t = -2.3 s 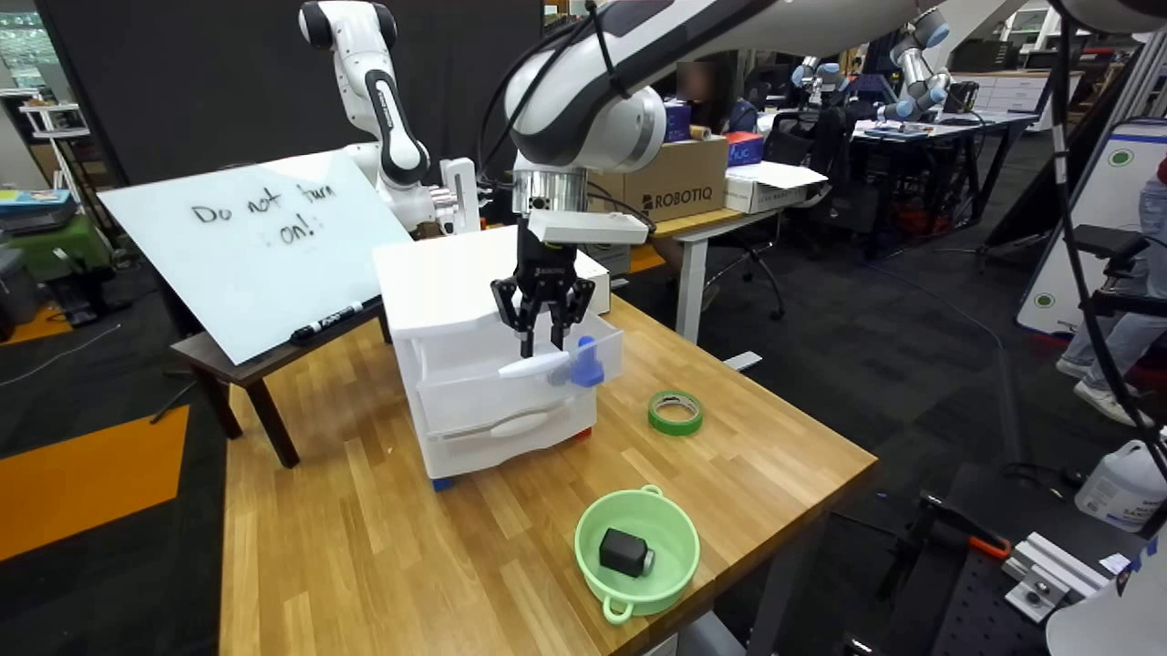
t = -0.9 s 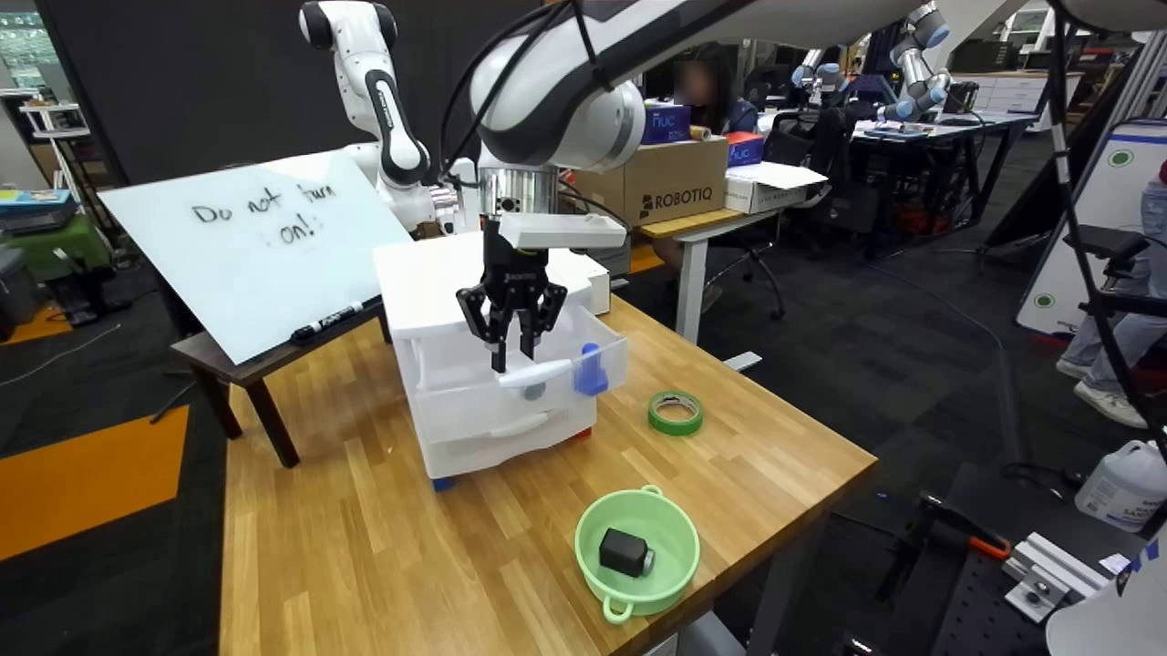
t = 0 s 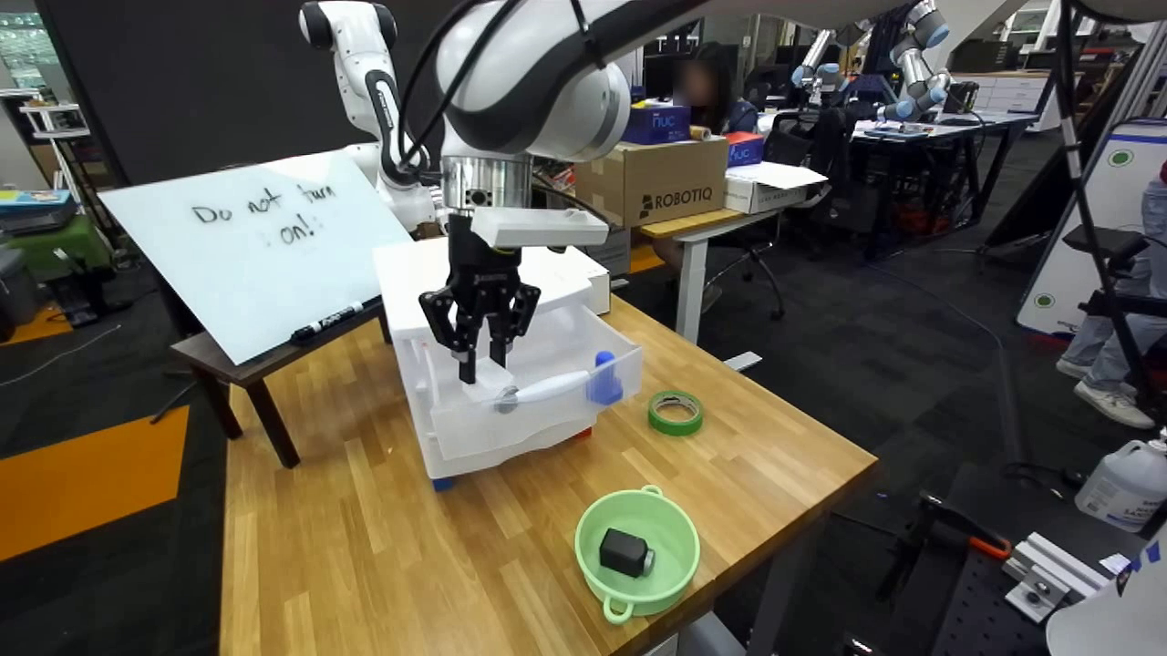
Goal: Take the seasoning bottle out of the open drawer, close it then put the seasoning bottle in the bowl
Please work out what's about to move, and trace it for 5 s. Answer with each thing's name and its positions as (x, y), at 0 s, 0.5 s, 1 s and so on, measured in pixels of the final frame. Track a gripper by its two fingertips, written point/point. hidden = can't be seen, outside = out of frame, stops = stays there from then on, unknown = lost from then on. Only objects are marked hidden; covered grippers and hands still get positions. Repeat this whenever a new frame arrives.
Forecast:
white seasoning bottle with grey cap: (492, 384) (477, 381) (475, 415) (483, 442) (497, 461) (500, 467) (488, 456) (476, 445) (496, 445) (507, 468) (507, 492)
translucent white top drawer: (514, 364) (519, 373) (525, 386) (531, 400) (537, 414) (536, 409) (527, 385) (518, 360) (516, 355) stops
small blue bottle: (604, 379) (610, 388) (615, 401) (618, 415) (622, 428) (617, 422) (604, 393) (590, 365) (587, 359) stops
gripper: (494, 371)/(469, 378) (475, 361)/(449, 371) (474, 380)/(448, 393) (474, 422)/(448, 441) (483, 427)/(459, 446) (507, 470)/(485, 493) (505, 471)/(483, 494) (469, 420)/(444, 447) (483, 413)/(459, 440) (504, 448)/(485, 472) (494, 484)/(475, 507)

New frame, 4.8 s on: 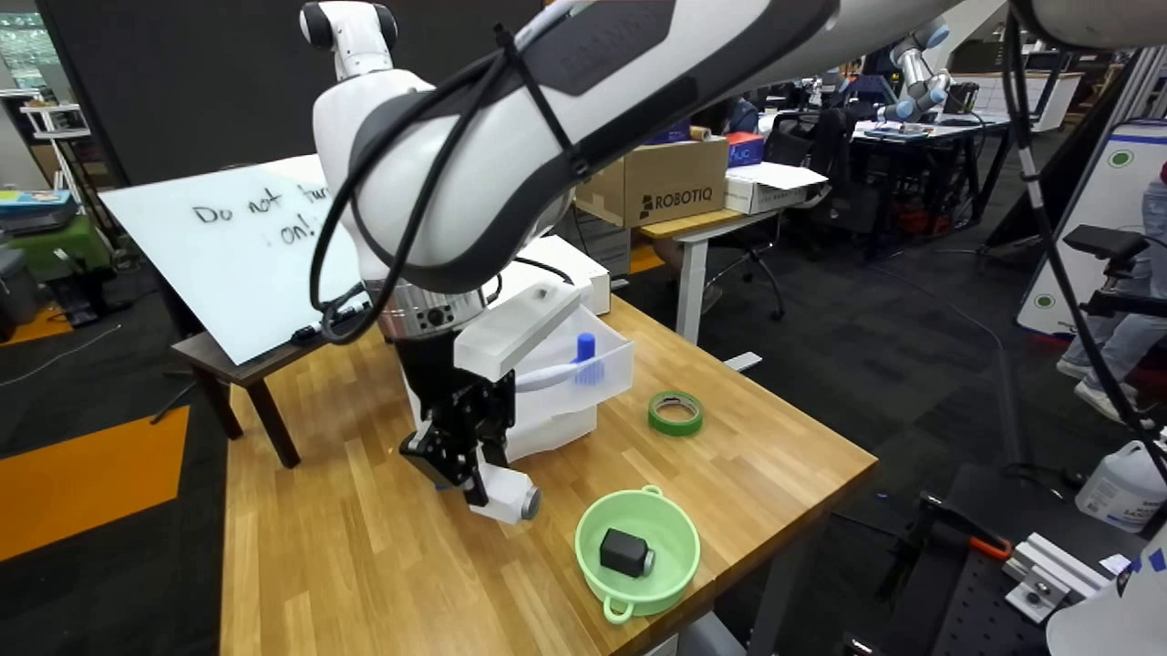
white seasoning bottle with grey cap: (503, 496) (512, 485) (517, 475) (514, 466) (509, 471) (503, 489) (511, 497) (515, 495) (516, 488) (514, 476) (512, 465)
translucent white top drawer: (516, 355) (507, 342) (500, 330) (496, 321) stops
small blue bottle: (587, 359) (576, 346) (567, 336) (563, 329) stops
gripper: (496, 473)/(477, 497) (510, 480)/(494, 500) (508, 452)/(492, 470) (509, 437)/(493, 453) (503, 458)/(487, 475) (495, 479)/(479, 499) (504, 482)/(490, 502) (509, 483)/(496, 504) (509, 475)/(496, 495) (513, 446)/(499, 464) (506, 449)/(491, 468)

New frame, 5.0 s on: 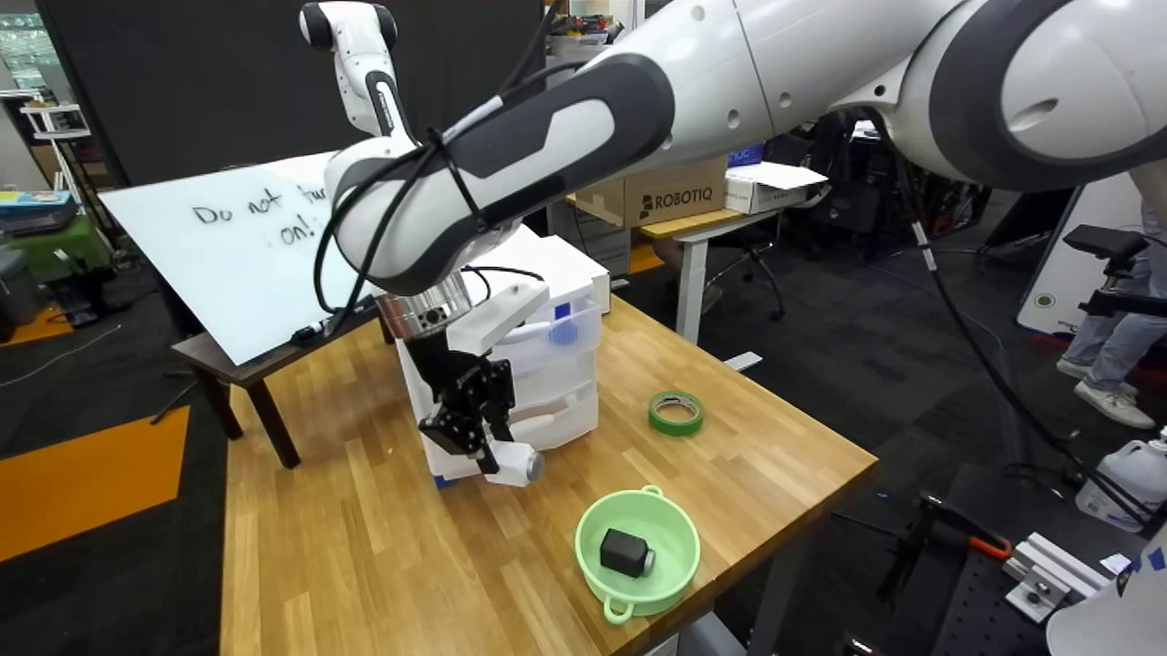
white seasoning bottle with grey cap: (512, 465) (507, 500) (521, 514) (532, 515) (540, 503) (554, 502) (568, 500) (582, 499) (594, 496) (612, 510) (630, 524)
gripper: (506, 449)/(491, 468) (494, 491)/(479, 515) (519, 493)/(505, 515) (522, 505)/(508, 527) (533, 488)/(520, 510) (553, 503)/(542, 524) (569, 510)/(559, 531) (574, 486)/(562, 504) (589, 484)/(574, 499) (594, 502)/(580, 519) (614, 510)/(599, 526)

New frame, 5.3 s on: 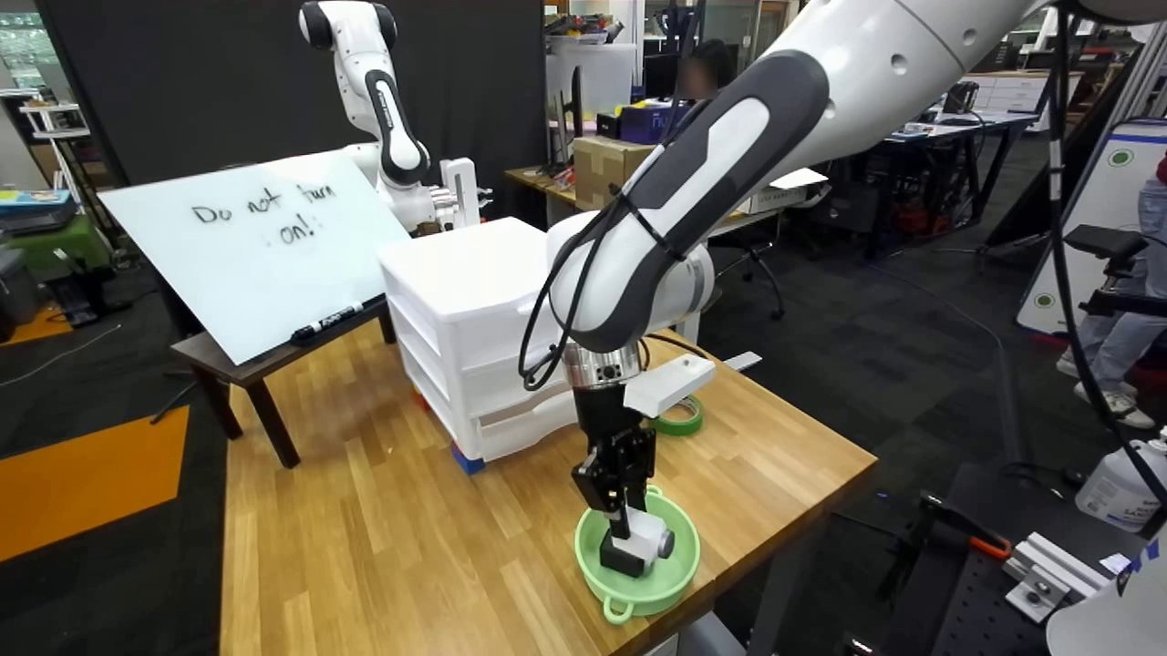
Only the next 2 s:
white seasoning bottle with grey cap: (642, 534) (645, 503) (640, 507) (661, 546) (662, 548)
gripper: (636, 518)/(622, 532) (641, 485)/(626, 497) (642, 473)/(622, 487) (646, 457)/(607, 483) (635, 459)/(594, 485)

